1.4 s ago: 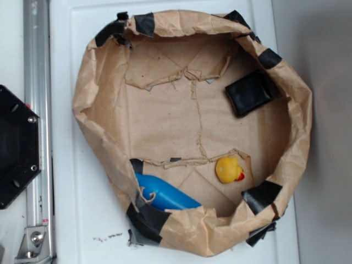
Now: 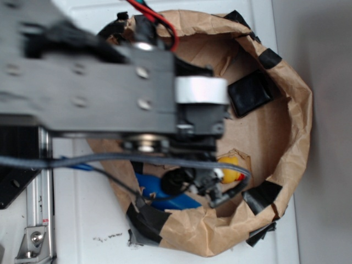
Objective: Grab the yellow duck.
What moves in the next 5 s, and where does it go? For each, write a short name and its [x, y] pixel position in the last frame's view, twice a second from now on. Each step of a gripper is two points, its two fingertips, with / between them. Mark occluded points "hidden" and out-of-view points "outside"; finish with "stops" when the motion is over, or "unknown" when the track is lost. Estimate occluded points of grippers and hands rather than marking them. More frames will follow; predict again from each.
blue plastic bottle: [166, 196] [166, 196] [166, 196] [166, 196] [166, 196] [166, 196] [166, 196] [166, 196] [168, 195] [164, 193] [155, 190]
black robot gripper: [201, 88]/[201, 151] [214, 90]/[213, 153] [228, 92]/[225, 155] [238, 95]/[234, 158] [233, 104]/[229, 163] [228, 113]/[223, 168] [228, 124]/[222, 175] [236, 137]/[229, 187] [241, 151]/[234, 193] [232, 146]/[227, 181] [213, 127]/[213, 157]

